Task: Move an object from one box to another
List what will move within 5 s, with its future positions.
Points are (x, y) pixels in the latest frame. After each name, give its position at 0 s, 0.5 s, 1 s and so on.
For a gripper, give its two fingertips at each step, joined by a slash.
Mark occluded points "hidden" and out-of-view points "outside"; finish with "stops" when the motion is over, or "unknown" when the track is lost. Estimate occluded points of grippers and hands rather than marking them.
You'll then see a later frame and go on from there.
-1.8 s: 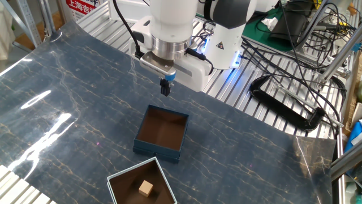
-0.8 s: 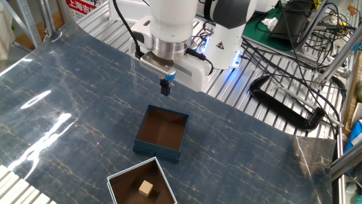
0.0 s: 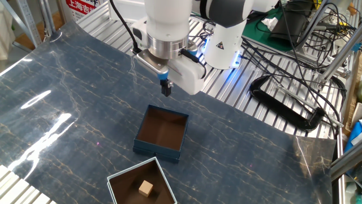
gripper: (166, 94)/(166, 94) (166, 95)/(166, 95) (161, 100)/(161, 100) (155, 108)/(155, 108) (154, 111)/(154, 111) (154, 111)/(154, 111) (154, 111)/(154, 111) (154, 113)/(154, 113) (154, 118)/(154, 118) (154, 138)/(154, 138) (154, 149)/(154, 149)

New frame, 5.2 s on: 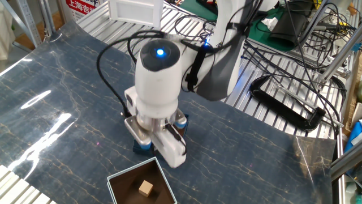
gripper: (153, 154)/(153, 154) (149, 166)/(149, 166) (148, 171)/(148, 171) (146, 178)/(146, 178) (144, 182)/(144, 182) (143, 186)/(143, 186) (142, 187)/(142, 187) (142, 187)/(142, 187) (142, 187)/(142, 187) (142, 187)/(142, 187) (133, 178)/(154, 197)

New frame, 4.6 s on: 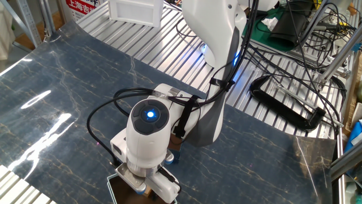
small wooden cube: (146, 189) hidden hidden hidden hidden hidden hidden hidden hidden hidden (167, 163)
light blue open box: (141, 189) (143, 191) (144, 192) (145, 193) (146, 194) (148, 196) stops
gripper: (135, 180)/(150, 194) (133, 179)/(154, 197) (134, 181)/(155, 200) (134, 181)/(155, 199) (134, 181)/(155, 199) (134, 181)/(155, 199) (134, 181)/(155, 199) (146, 188)/(151, 193) (152, 186)/(157, 192) (157, 178)/(162, 185) (162, 162)/(167, 169)

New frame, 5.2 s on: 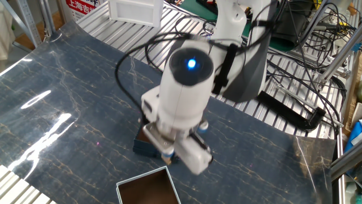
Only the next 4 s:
small wooden cube: (167, 158) (171, 142) (169, 134) (168, 130) (167, 132) (166, 135) (166, 137) (168, 143) (170, 149)
gripper: (165, 154)/(170, 160) (169, 138)/(174, 144) (168, 128)/(173, 133) (165, 126)/(171, 130) (165, 128)/(171, 132) (164, 131)/(170, 136) stops

